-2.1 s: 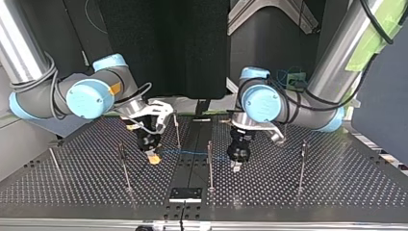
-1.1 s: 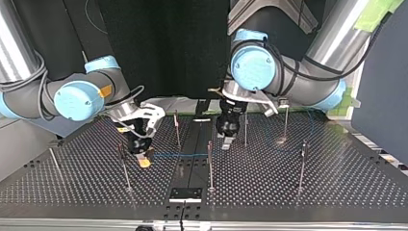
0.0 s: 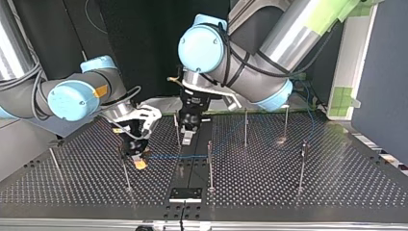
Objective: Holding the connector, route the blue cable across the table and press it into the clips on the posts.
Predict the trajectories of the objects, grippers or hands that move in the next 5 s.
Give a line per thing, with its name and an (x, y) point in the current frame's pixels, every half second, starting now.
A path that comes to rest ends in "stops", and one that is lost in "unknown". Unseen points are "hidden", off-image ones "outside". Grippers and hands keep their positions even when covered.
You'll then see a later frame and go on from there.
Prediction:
blue cable with connector: (235, 132) (235, 132) (235, 132) (235, 132) (235, 132) (235, 131) (235, 130) (235, 129) (235, 126) (235, 121) (234, 120)
robot's left gripper: (186, 138) (185, 154) (185, 166) (188, 170) (188, 168) (190, 163) (191, 154) (198, 145) (198, 125) (200, 103) (195, 106)
robot's right gripper: (144, 159) (144, 159) (143, 159) (143, 159) (144, 159) (144, 159) (152, 147) (156, 138) (155, 127) (156, 112) (159, 104)

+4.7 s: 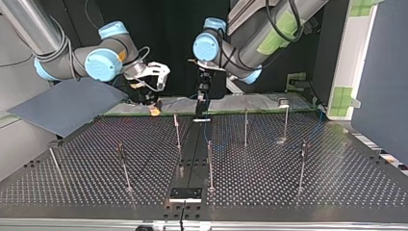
blue cable with connector: (235, 119) (234, 120) (233, 121) (232, 122) (231, 123) (230, 124) (230, 124) (228, 126) stops
robot's left gripper: (200, 99) (196, 110) (198, 107) (195, 111) (190, 112) (190, 114) (186, 116) (190, 117) (193, 131) (196, 132) (195, 124)
robot's right gripper: (157, 107) (159, 103) (151, 106) (149, 106) (145, 110) (141, 112) (139, 112) (134, 113) (130, 117) (130, 120) (133, 118)

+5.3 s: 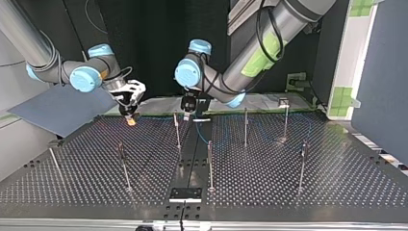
robot's left gripper: (187, 115) (184, 109) (165, 102) (160, 109) (159, 113) (158, 117) (159, 123) (158, 124) (159, 122) (156, 125) (156, 112)
robot's right gripper: (135, 118) (134, 118) (134, 118) (132, 119) (131, 119) (132, 119) (131, 119) (130, 120) (128, 122) (122, 129) (121, 129)

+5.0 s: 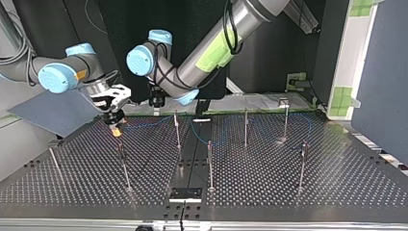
blue cable with connector: (222, 128) (222, 128) (222, 128) (221, 128) (220, 129) (218, 129) (213, 130) (210, 131) (208, 132) (206, 134) (204, 134)
robot's left gripper: (156, 112) (152, 123) (154, 132) (156, 129) (155, 130) (148, 133) (140, 138) (144, 143) (141, 148) (148, 162) (147, 159)
robot's right gripper: (121, 129) (124, 128) (128, 127) (130, 127) (126, 129) (115, 134) (106, 137) (95, 144) (92, 145) (83, 149) (79, 150)

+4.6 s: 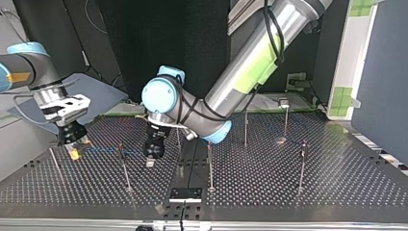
robot's left gripper: (151, 165) (145, 155) (146, 147) (146, 133) (141, 130) (158, 133) (172, 115) (178, 100) (185, 89) (197, 82) (218, 82)

